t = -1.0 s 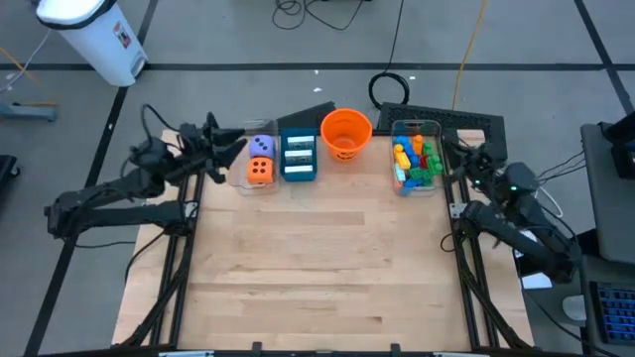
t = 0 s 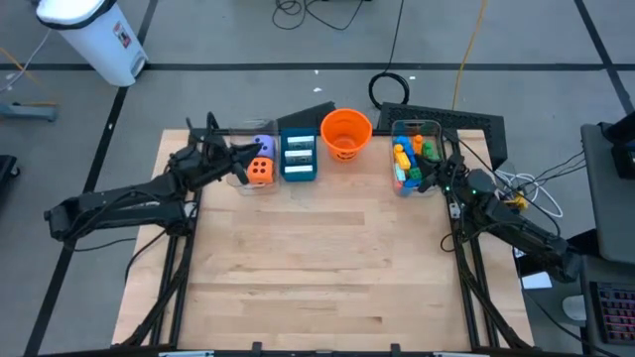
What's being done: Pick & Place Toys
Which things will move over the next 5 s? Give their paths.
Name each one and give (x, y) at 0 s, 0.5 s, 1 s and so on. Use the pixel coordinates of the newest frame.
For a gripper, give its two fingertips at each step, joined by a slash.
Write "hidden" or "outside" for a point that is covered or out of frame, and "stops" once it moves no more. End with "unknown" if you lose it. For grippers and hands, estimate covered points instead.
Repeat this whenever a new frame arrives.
robot's left gripper: (261, 144)/(262, 146) (256, 144)/(257, 145) (247, 156)/(247, 156) (246, 164)/(246, 165) stops

